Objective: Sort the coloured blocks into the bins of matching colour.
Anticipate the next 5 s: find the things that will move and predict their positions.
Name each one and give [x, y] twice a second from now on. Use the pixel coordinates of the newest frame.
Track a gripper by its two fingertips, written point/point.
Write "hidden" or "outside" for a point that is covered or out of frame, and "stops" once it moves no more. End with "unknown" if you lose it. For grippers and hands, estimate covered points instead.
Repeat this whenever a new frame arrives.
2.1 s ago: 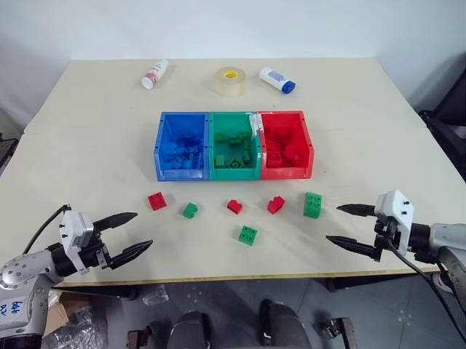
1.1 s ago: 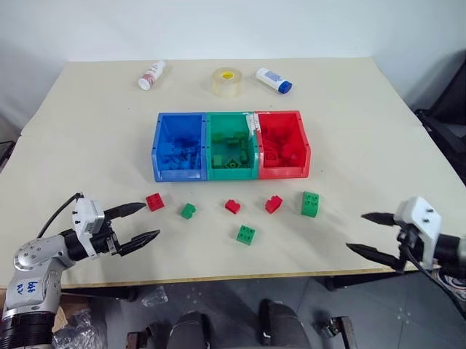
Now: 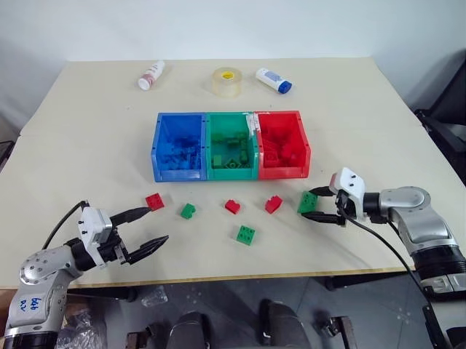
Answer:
large green block: [308, 203] [280, 161] [231, 145] stops
red block: [275, 205] [275, 205] [275, 205] [275, 205] [275, 205] [276, 203] [278, 190] [283, 146] stops
left gripper: [152, 209]/[169, 236] [157, 206]/[173, 233] [168, 203]/[181, 233] [174, 199]/[184, 230] [171, 201]/[182, 232] [169, 206]/[180, 238] [167, 201]/[180, 234] [174, 195]/[185, 227] [176, 195]/[185, 227] [175, 202]/[184, 235] [174, 212]/[182, 247]
right gripper: [309, 191]/[301, 214] [282, 149]/[272, 175] [245, 126]/[229, 151] [279, 173]/[272, 203] [317, 205]/[310, 235] [267, 195]/[263, 221] [267, 182]/[264, 198] [289, 125]/[274, 146] [316, 171]/[304, 201] [306, 210]/[302, 242] [265, 218]/[264, 248]

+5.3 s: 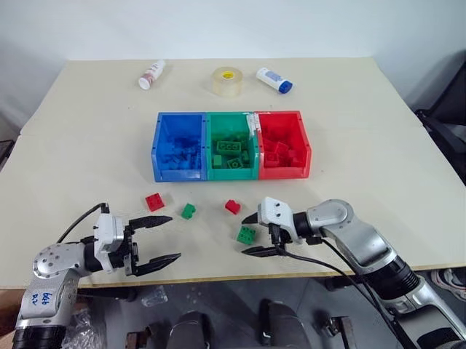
square green block: [247, 235] [244, 212] [240, 183] [237, 154] stops
small red block: [233, 207] [233, 207] [233, 207] [233, 207] [233, 207] [233, 207] [233, 207] [234, 207] [268, 173] [283, 161] [284, 161]
left gripper: [173, 218]/[181, 254] [172, 211]/[182, 247] [172, 202]/[182, 237] [172, 193]/[182, 227] [169, 192]/[179, 225] [170, 193]/[180, 226] [173, 205]/[183, 239] [176, 204]/[186, 238] [180, 200]/[190, 234] [180, 200]/[190, 232] [149, 207]/[167, 235]
right gripper: [241, 222]/[241, 252] [247, 208]/[245, 234] [254, 186]/[249, 215] [261, 165]/[254, 197] [308, 198]/[302, 230] [256, 190]/[250, 222] [229, 197]/[223, 221] [229, 200]/[226, 212] [270, 148]/[255, 167] [290, 154]/[276, 180] [302, 190]/[299, 220]

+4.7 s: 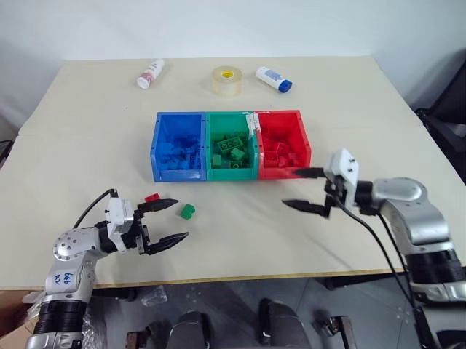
small green block: [189, 211] [189, 211] [189, 211] [189, 211] [190, 211] [197, 201] [213, 180] [229, 158] stops
left gripper: [178, 201]/[189, 233] [135, 211]/[156, 238] [125, 215]/[150, 241] [164, 201]/[187, 222] [181, 204]/[196, 216] [196, 191]/[208, 202] [213, 158]/[229, 176] [230, 126]/[250, 149] [184, 158]/[204, 182] [126, 204]/[149, 226] [139, 191]/[159, 211]
right gripper: [292, 172]/[282, 201] [304, 194]/[303, 225] [294, 188]/[294, 219] [291, 193]/[293, 227] [296, 190]/[295, 224] [303, 183]/[299, 217] [309, 174]/[300, 206] [315, 164]/[301, 196] [309, 165]/[301, 198] [296, 178]/[298, 211] [298, 181]/[299, 214]

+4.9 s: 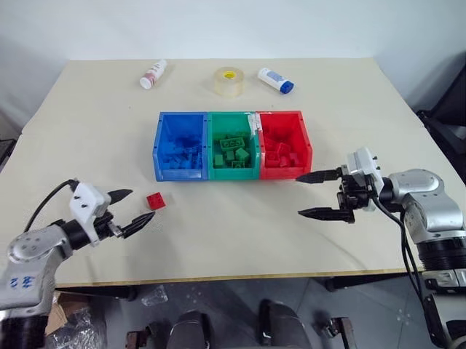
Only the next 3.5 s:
square red block: [155, 201] [155, 201] [165, 193] [222, 132] [282, 119] [288, 145] stops
left gripper: [133, 190]/[155, 212] [163, 193]/[173, 208] [173, 185]/[181, 196] [232, 123]/[240, 140] [294, 110]/[301, 124] [291, 100]/[309, 129] [218, 132]/[233, 160] [157, 186]/[173, 212]
right gripper: [296, 180]/[298, 212] [305, 185]/[304, 219] [309, 185]/[308, 219] [313, 178]/[309, 215] [328, 174]/[312, 207] [328, 169]/[312, 201] [317, 169]/[308, 201] [313, 174]/[309, 207]

